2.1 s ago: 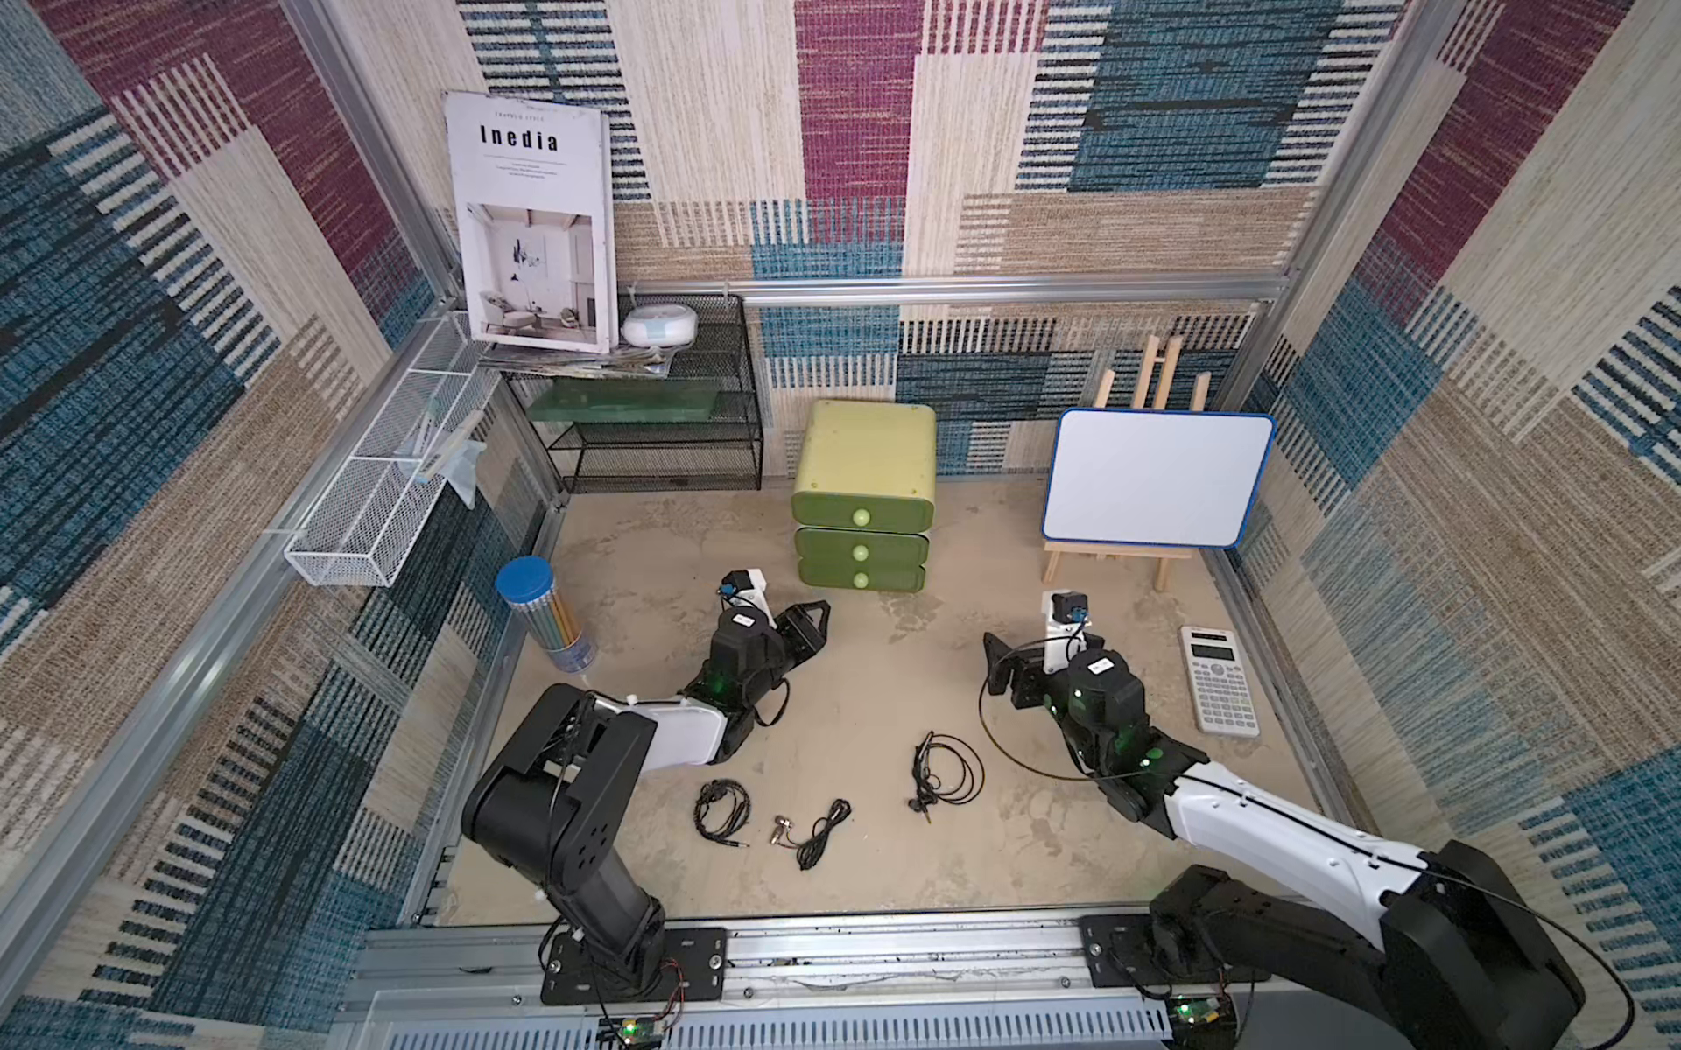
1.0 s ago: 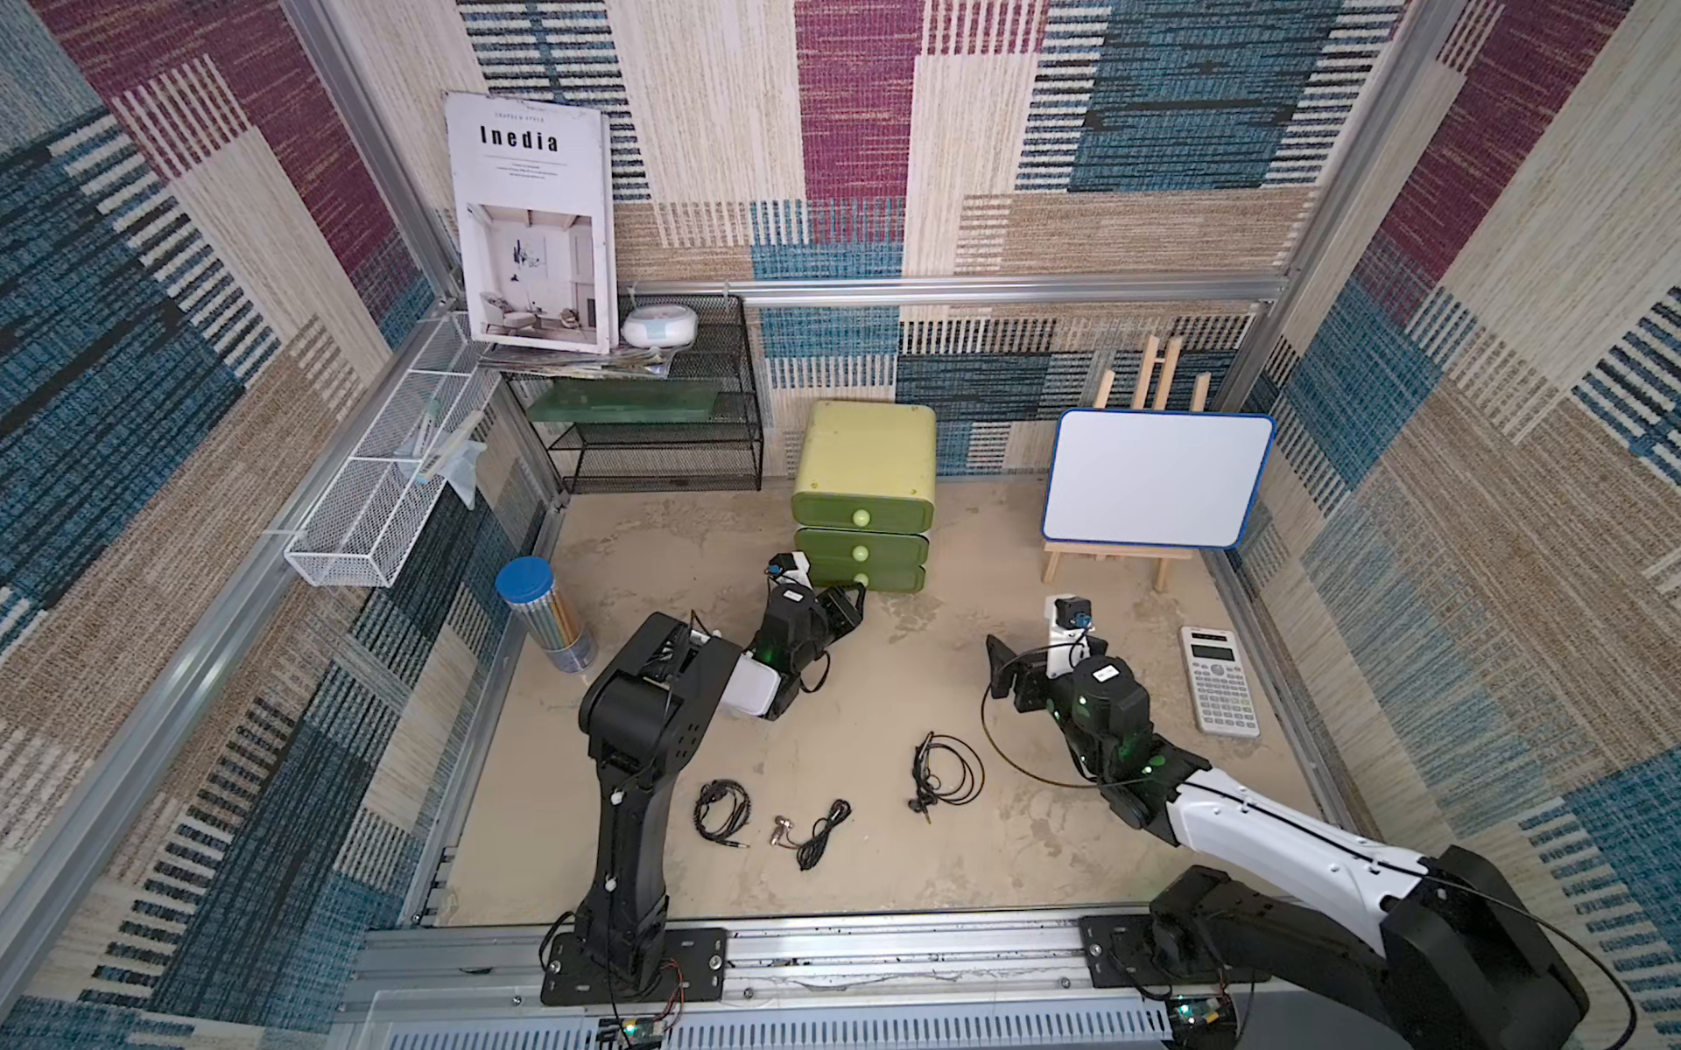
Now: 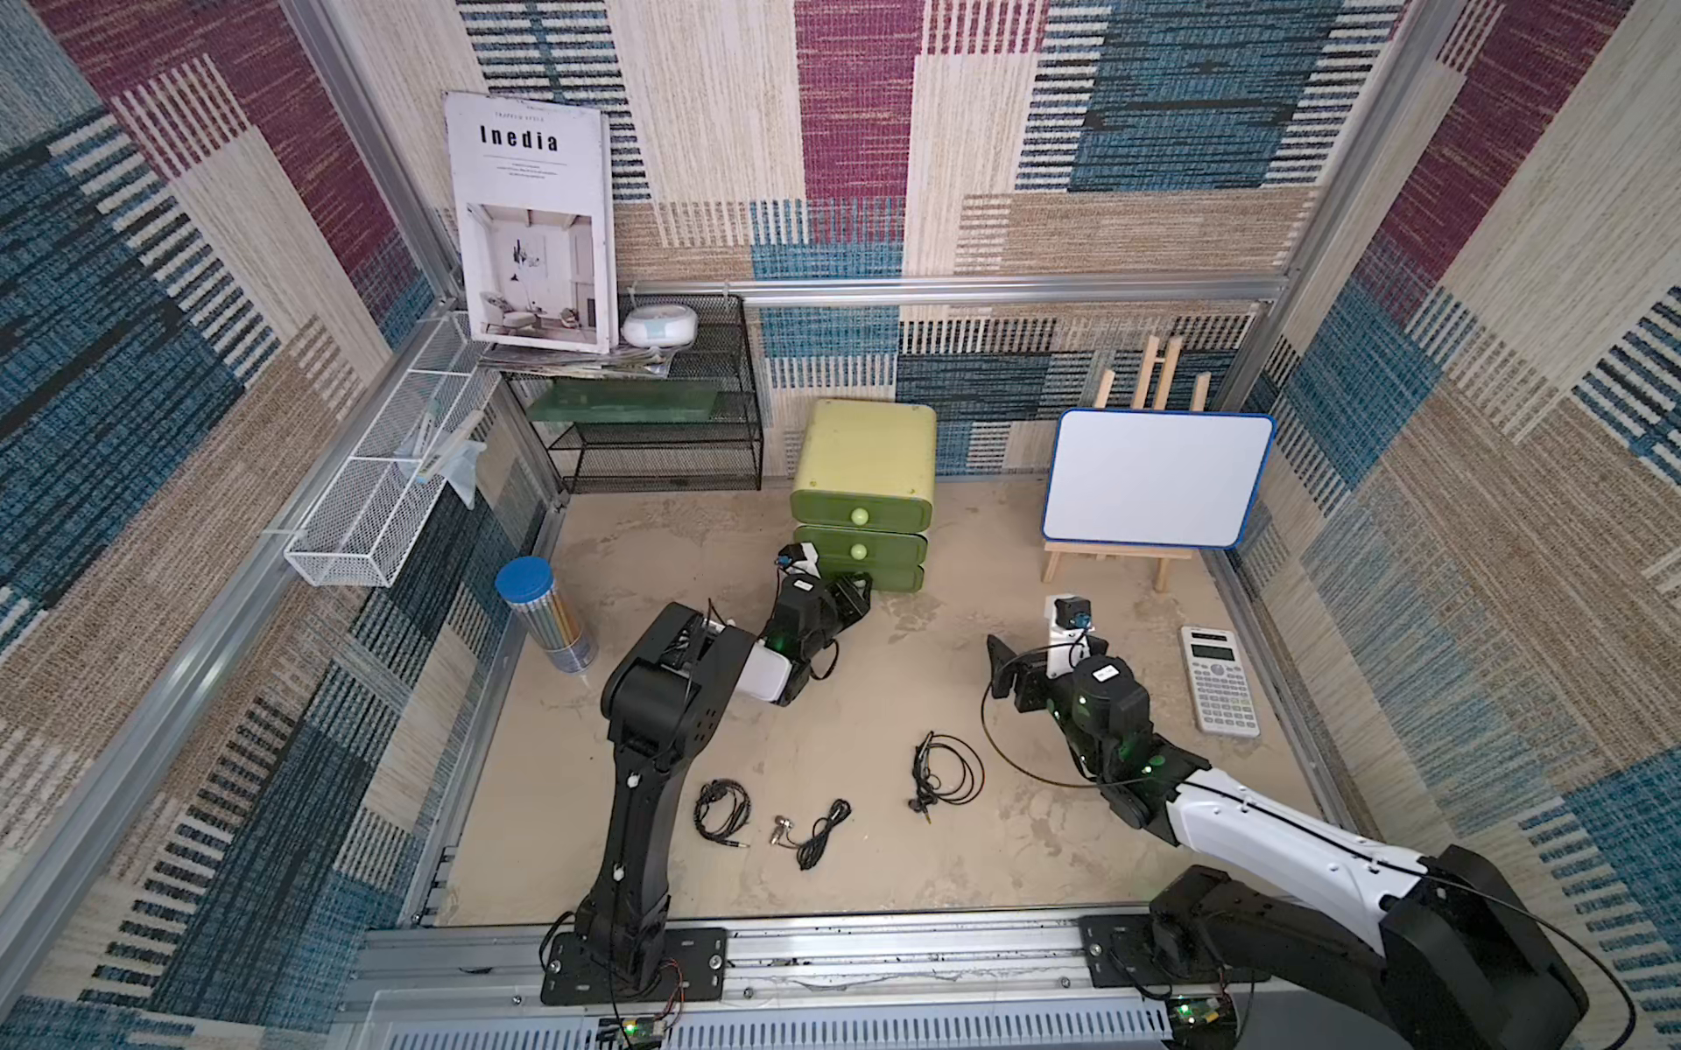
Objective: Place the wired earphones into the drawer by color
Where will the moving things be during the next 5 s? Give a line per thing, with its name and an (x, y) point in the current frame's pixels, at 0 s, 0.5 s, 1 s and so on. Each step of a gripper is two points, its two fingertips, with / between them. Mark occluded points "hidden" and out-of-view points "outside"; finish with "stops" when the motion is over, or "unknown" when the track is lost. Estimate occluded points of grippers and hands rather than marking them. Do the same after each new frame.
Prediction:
robot's right gripper: (991, 638)/(1057, 630) (991, 638)/(1057, 629) (991, 639)/(1057, 630) (991, 638)/(1057, 630) (991, 638)/(1057, 630) (991, 638)/(1057, 630) (965, 627)/(1028, 615) (912, 600)/(969, 587) (903, 569)/(961, 558) (905, 546)/(963, 537) (901, 541)/(959, 532)

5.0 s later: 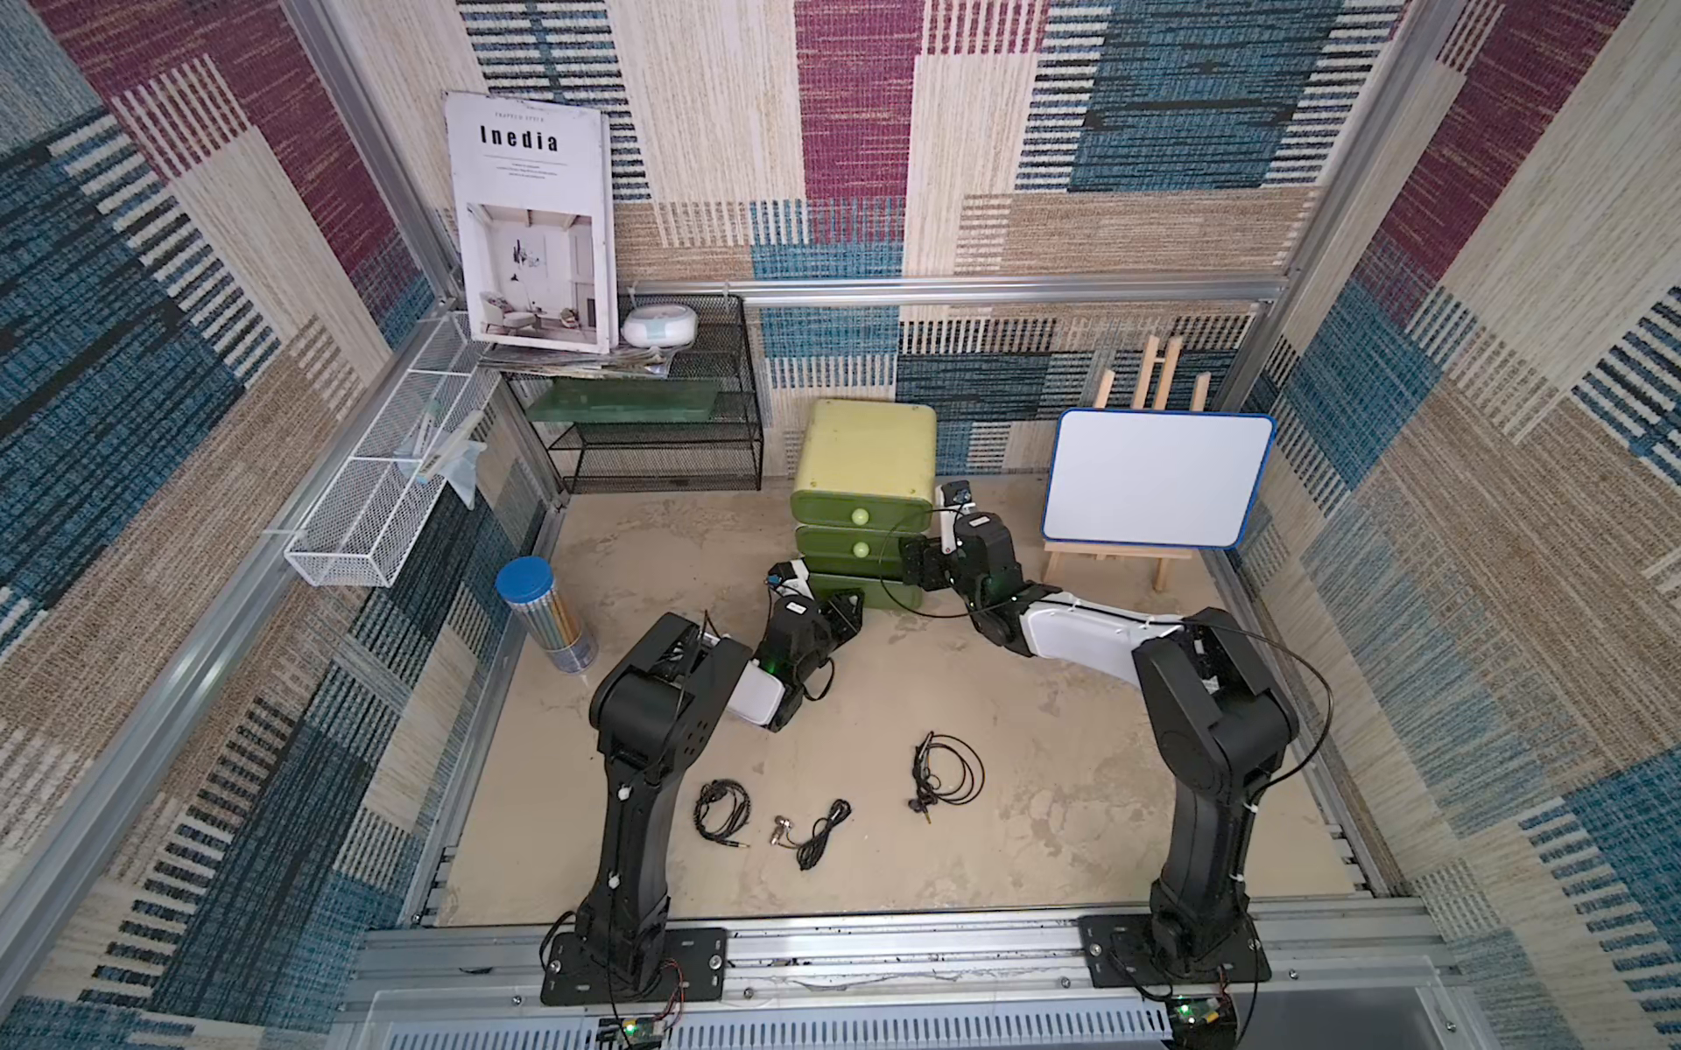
robot's left gripper: (854, 600)/(863, 593) (854, 604)/(863, 598) (855, 618)/(864, 611) (853, 637)/(862, 630) (850, 654)/(860, 648) (846, 656)/(864, 645) (811, 656)/(845, 639) (746, 672)/(804, 663) (715, 708)/(780, 712) (700, 713)/(767, 721) (694, 714)/(763, 721)
robot's right gripper: (901, 541)/(959, 532) (899, 539)/(956, 530) (912, 550)/(970, 542) (946, 576)/(1007, 568) (980, 614)/(1044, 604) (986, 642)/(1048, 628) (966, 657)/(1020, 637) (947, 698)/(987, 689) (920, 732)/(956, 726) (900, 744)/(934, 740) (900, 754)/(926, 751)

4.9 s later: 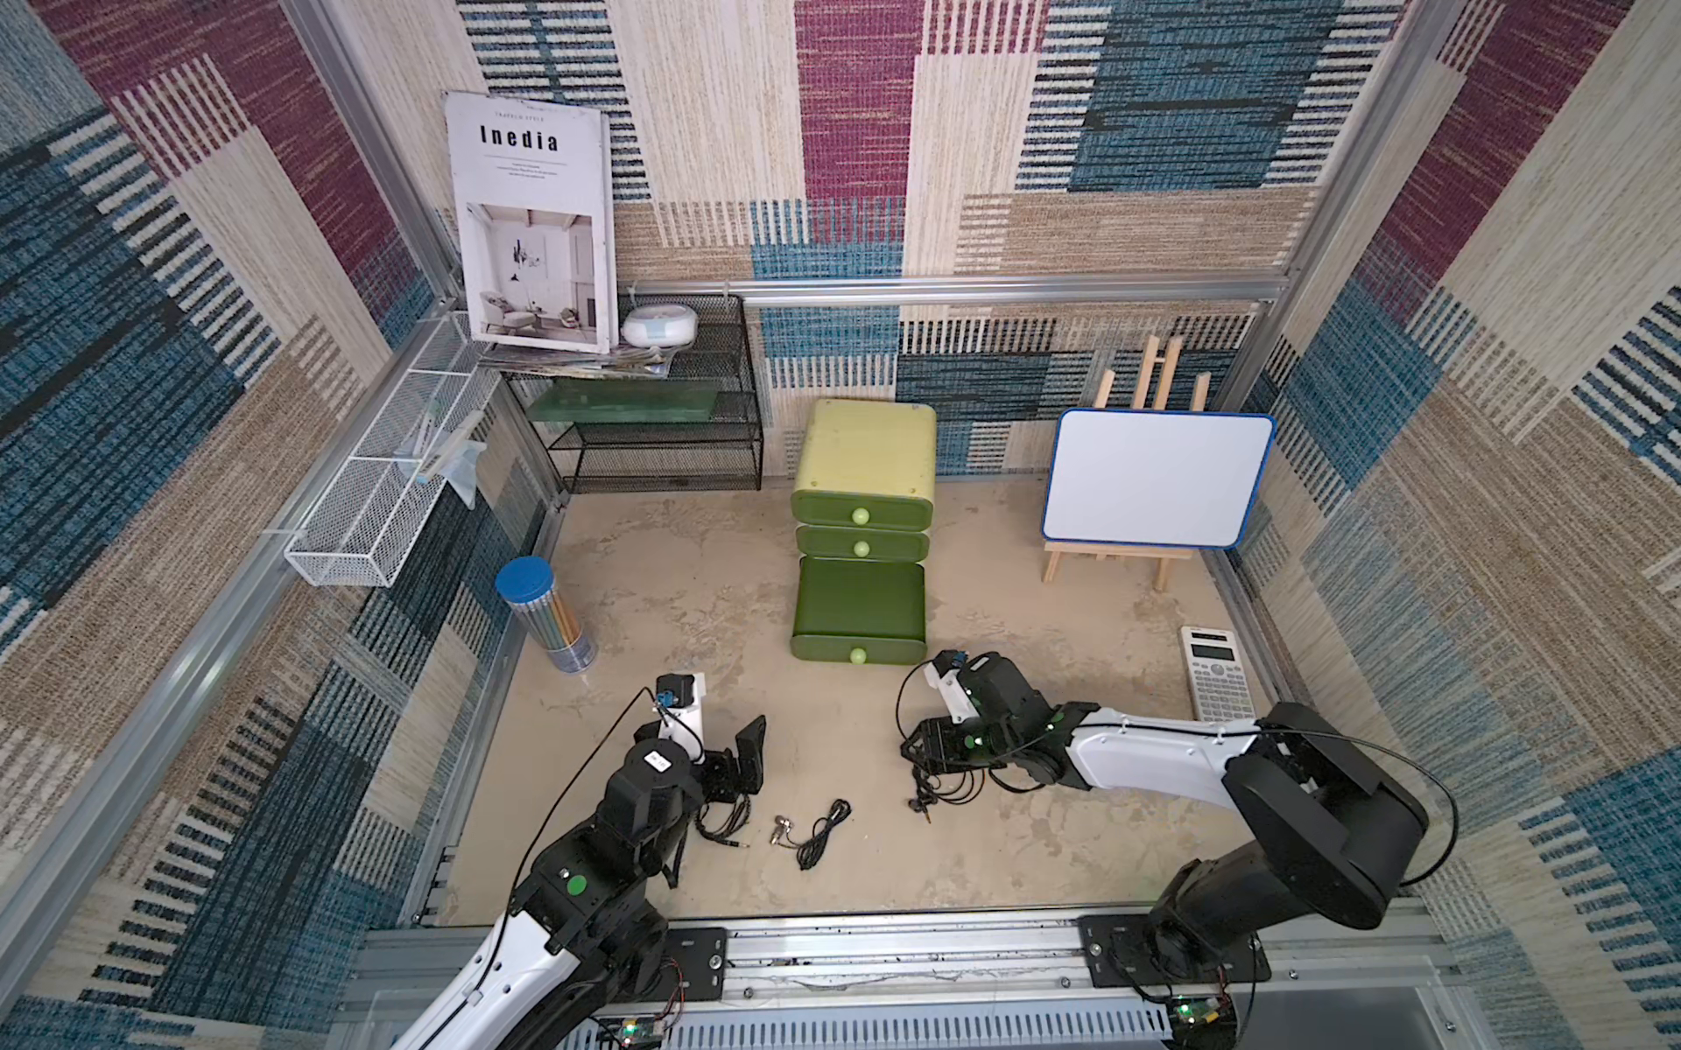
loosely coiled black earphones: (946, 772) (946, 772) (948, 766) (951, 764) (940, 717) (919, 640) (899, 605) (887, 596) (881, 604) stops
robot's right gripper: (901, 752)/(929, 748) (908, 753)/(924, 751) (914, 752)/(919, 751) (916, 745)/(921, 744) (909, 695)/(914, 694) (890, 615)/(895, 614) (873, 568)/(878, 566) (863, 582)/(868, 581) (860, 592)/(868, 590) (860, 595)/(890, 588) (871, 687)/(902, 678)

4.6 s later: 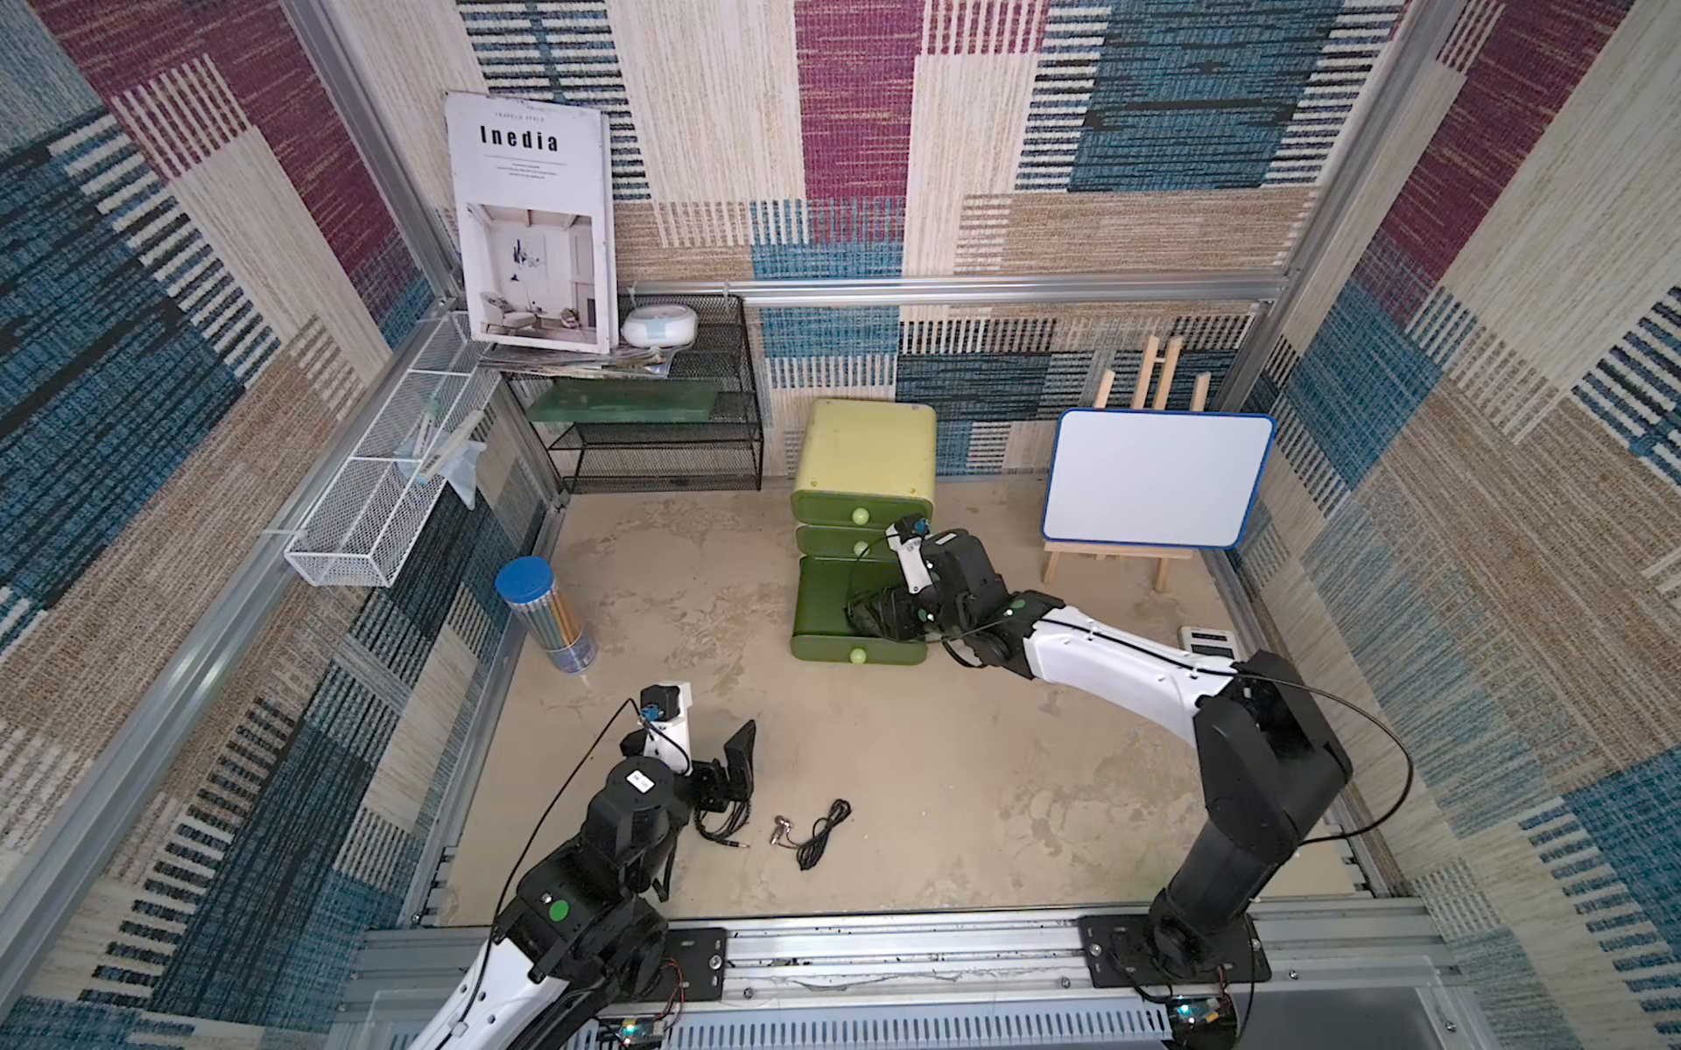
bundled black earphones: (814, 832) (814, 832) (814, 832) (814, 832) (814, 832) (812, 832) (816, 831) (826, 827) (838, 819) (867, 745) (906, 664)
robot's right gripper: (863, 604)/(894, 596) (868, 711)/(898, 703) (825, 810)/(858, 798) (810, 845)/(844, 831) (803, 841)/(838, 827) (802, 823)/(834, 808) (810, 816)/(827, 807) (818, 812)/(824, 809) (823, 799)/(829, 796) (858, 720)/(864, 718) (895, 635)/(901, 633)

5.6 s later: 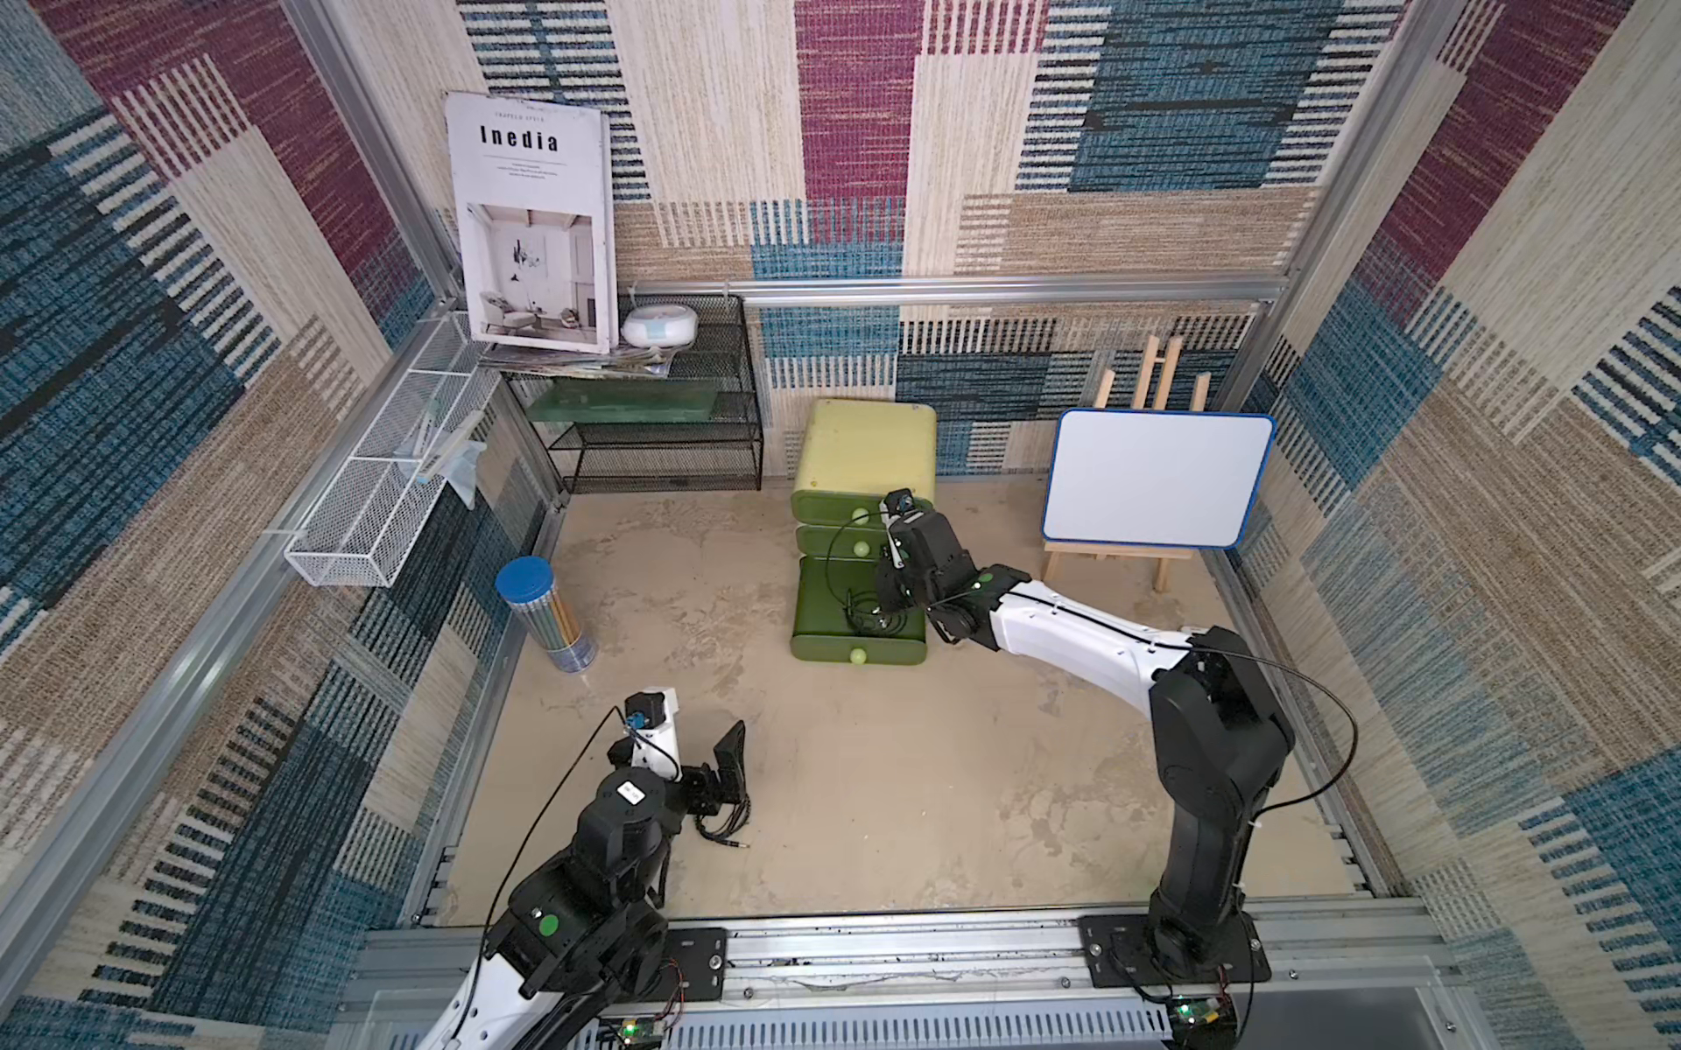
robot's left gripper: (669, 722)/(741, 725) (669, 722)/(741, 725) (669, 722)/(741, 726) (674, 726)/(745, 729) (671, 753)/(742, 739) (651, 784)/(720, 754) (658, 815)/(721, 779) (684, 815)/(736, 786) (695, 819)/(742, 794) (707, 819)/(739, 803) (716, 815)/(733, 806)
robot's right gripper: (884, 568)/(891, 566) (879, 585)/(885, 584) (870, 585)/(892, 579) (904, 609)/(940, 600) (967, 647)/(1033, 635) (982, 658)/(1047, 645) stops

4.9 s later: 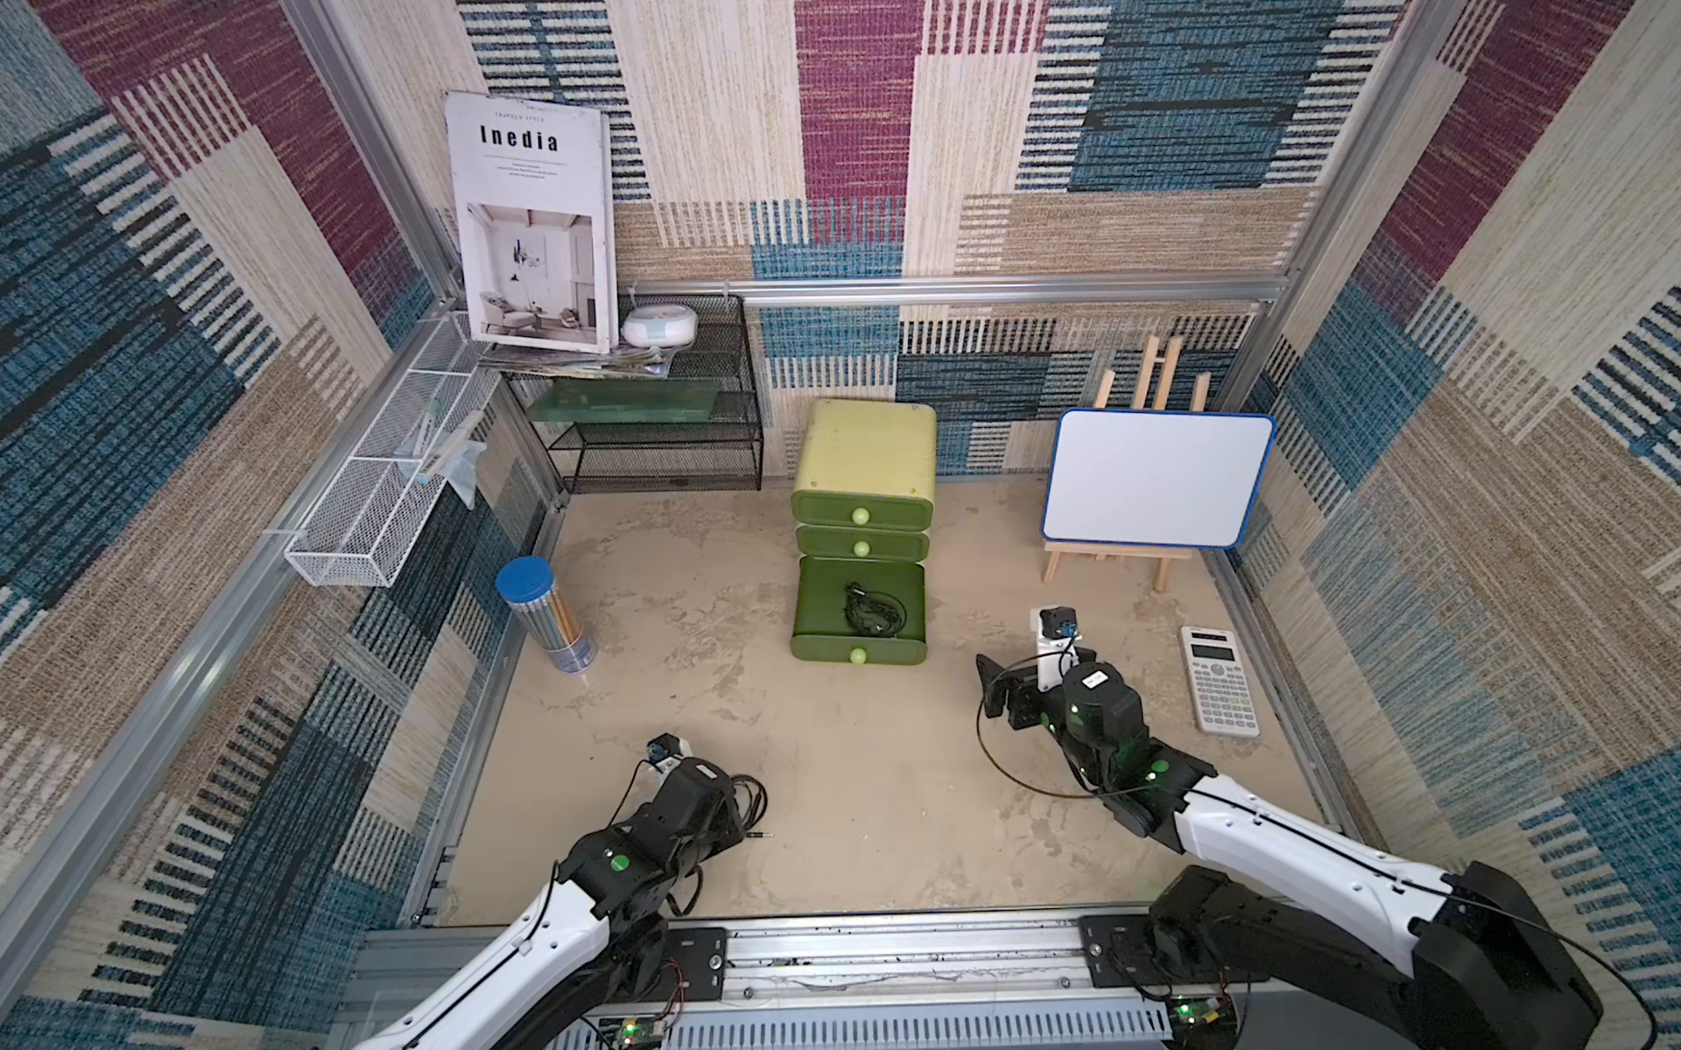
tightly coiled black earphones: (743, 803) (746, 801) (750, 789) (767, 753) (817, 659) (841, 599) (837, 589) (832, 603) (825, 614) stops
robot's left gripper: (714, 816)/(734, 806) (722, 810)/(727, 808) (725, 799)/(728, 797) (743, 759)/(746, 758) (801, 661)/(805, 660) (830, 591)/(833, 590) (826, 588)/(829, 587) (823, 598)/(826, 597) (795, 595)/(840, 581) (786, 635)/(840, 618) (807, 671)/(853, 652)

